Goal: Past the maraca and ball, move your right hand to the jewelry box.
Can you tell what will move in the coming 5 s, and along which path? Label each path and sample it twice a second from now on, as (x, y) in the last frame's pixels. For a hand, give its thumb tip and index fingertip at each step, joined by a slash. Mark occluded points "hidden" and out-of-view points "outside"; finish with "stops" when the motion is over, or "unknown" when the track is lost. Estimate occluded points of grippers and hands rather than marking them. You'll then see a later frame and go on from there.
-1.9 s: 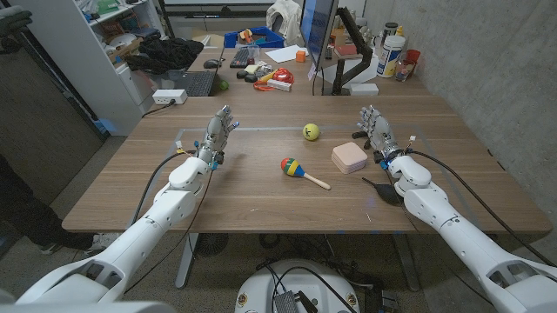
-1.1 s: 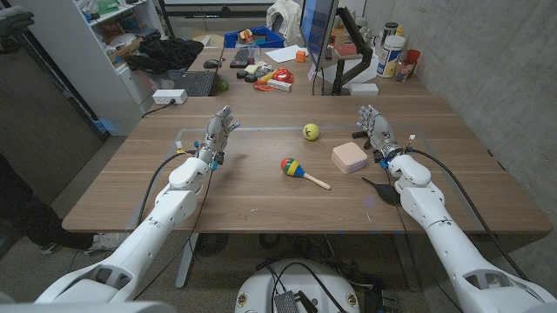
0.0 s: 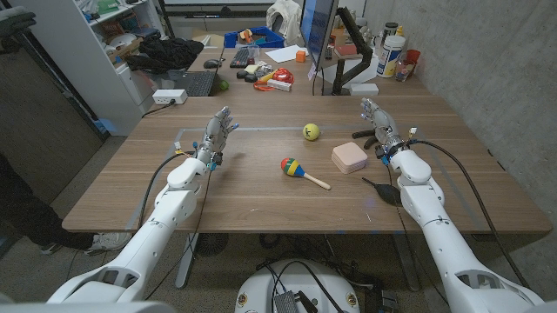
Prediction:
right robot hand: (362, 116)/(363, 100) (364, 111)/(364, 96) (366, 106)/(366, 91) (370, 102)/(368, 88) (372, 98)/(369, 85) (370, 95)/(368, 84) (368, 94)/(364, 84) (361, 95)/(355, 86) (352, 98)/(347, 89) (347, 101)/(344, 92) (343, 105)/(341, 96)

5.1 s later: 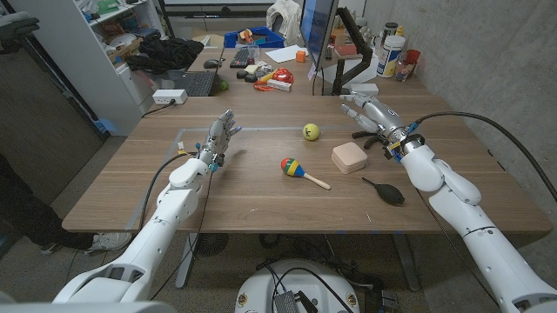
right robot hand: (342, 106)/(340, 96) (340, 110)/(339, 101) (339, 114)/(337, 106) (339, 117)/(337, 109) (339, 121)/(337, 113) (339, 123)/(337, 116) (338, 126)/(336, 118) (337, 129)/(336, 121) (337, 132)/(335, 123) (336, 134)/(335, 126) (336, 137)/(336, 128)

